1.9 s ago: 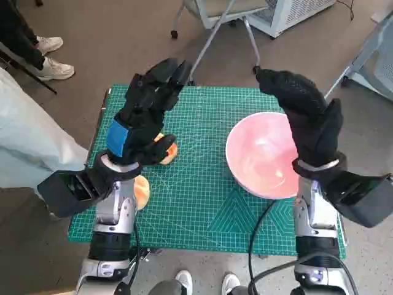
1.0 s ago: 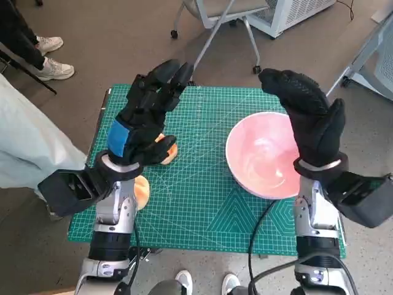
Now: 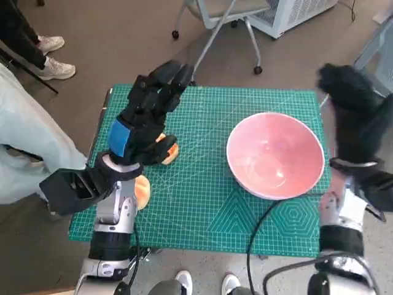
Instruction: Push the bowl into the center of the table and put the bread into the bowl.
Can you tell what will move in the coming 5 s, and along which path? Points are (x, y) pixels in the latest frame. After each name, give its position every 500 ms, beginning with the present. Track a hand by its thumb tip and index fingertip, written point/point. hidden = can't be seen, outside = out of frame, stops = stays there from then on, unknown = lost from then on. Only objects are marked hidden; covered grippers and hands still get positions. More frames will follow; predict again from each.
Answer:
pink bowl: (274, 156) (274, 156) (273, 155) (268, 153) (264, 151) (256, 150) (242, 150) (231, 151) (227, 151) stops
left robot hand: (174, 138)/(191, 66) (174, 138)/(191, 67) (173, 138)/(189, 68) (170, 140)/(185, 70) (168, 142)/(181, 71) (164, 143)/(176, 72) (161, 144)/(172, 73) (160, 144)/(170, 74) (160, 144)/(170, 74) (162, 144)/(172, 75) (166, 143)/(177, 74)
right robot hand: (392, 96)/(324, 69) (392, 108)/(355, 78) (386, 116)/(365, 86) (368, 116)/(344, 96) (350, 116)/(323, 105) (333, 114)/(304, 109) (317, 110)/(288, 106) (307, 105)/(278, 102) (305, 98)/(276, 95) (323, 74)/(286, 64) (335, 80)/(277, 59)

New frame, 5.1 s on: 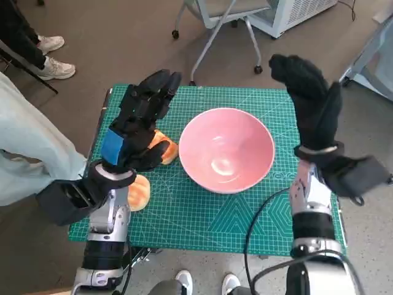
left robot hand: (167, 143)/(178, 74) (174, 140)/(187, 69) (173, 134)/(186, 61) (155, 131)/(169, 64) (140, 133)/(157, 73) (141, 145)/(165, 95) (141, 146)/(168, 103) (143, 152)/(168, 114) (144, 154)/(167, 126) (145, 156)/(164, 132) (143, 156)/(162, 131)
right robot hand: (336, 83)/(274, 59) (333, 101)/(260, 72) (327, 103)/(255, 76) (327, 103)/(256, 75) (329, 102)/(256, 74) (329, 103)/(257, 75) (329, 101)/(257, 75) (330, 100)/(258, 75) (332, 102)/(260, 78) stops

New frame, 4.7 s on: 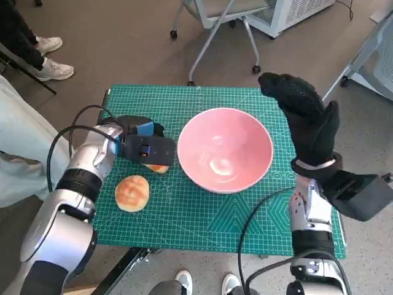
long striped bread: (152, 152) (151, 149) (150, 147) (161, 118) (174, 97) (204, 116) (209, 128) (214, 141) (218, 151) stops
left robot hand: (144, 157)/(163, 133) (142, 155)/(161, 130) (140, 154)/(160, 126) (144, 123)/(171, 95) (150, 103)/(187, 76) (184, 119)/(219, 96) (191, 126)/(226, 99) (198, 134)/(233, 101) (200, 139)/(236, 98) (169, 143)/(202, 91) (129, 160)/(157, 104)
right robot hand: (334, 102)/(261, 78) (335, 102)/(261, 78) (335, 102)/(262, 77) (337, 103)/(263, 78) (336, 104)/(263, 79) (337, 105)/(264, 80) (339, 106)/(266, 81) (340, 107)/(268, 81) (341, 109)/(269, 82) stops

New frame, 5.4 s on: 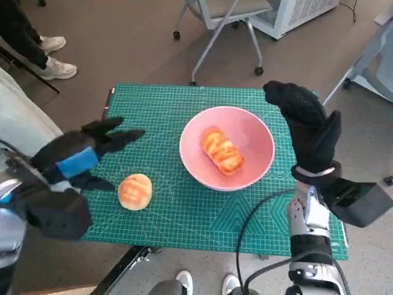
round bread bun: (133, 193) (133, 193) (133, 193) (133, 191) (133, 190) (128, 186) (132, 159) (167, 137) (205, 132) (216, 137) (223, 147)
left robot hand: (113, 187)/(144, 132) (114, 207)/(147, 152) (118, 214)/(155, 163) (123, 210)/(157, 171) (126, 205)/(155, 178) (120, 197)/(148, 177) (119, 170)/(154, 147) (152, 147)/(188, 124) (190, 140)/(227, 124) (202, 145)/(239, 126) (205, 155)/(241, 128)
right robot hand: (336, 112)/(266, 86) (337, 111)/(266, 86) (338, 111)/(267, 86) (340, 112)/(269, 86) (342, 112)/(270, 87) (342, 111)/(271, 86) (341, 112)/(270, 87) (340, 111)/(269, 87) (341, 111)/(269, 87) (344, 114)/(272, 89) (346, 114)/(275, 88)

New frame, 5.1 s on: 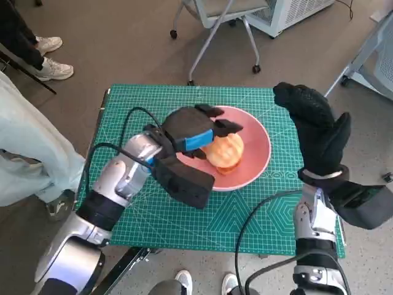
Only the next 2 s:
round bread bun: (224, 149) (233, 157) stops
left robot hand: (205, 157)/(241, 128) (207, 154)/(244, 112) (206, 152)/(227, 81) (202, 134)/(202, 44) (196, 128)/(198, 45)
right robot hand: (347, 114)/(276, 88) (342, 114)/(272, 88) (344, 110)/(270, 83) (346, 103)/(266, 74) (346, 99)/(265, 71)

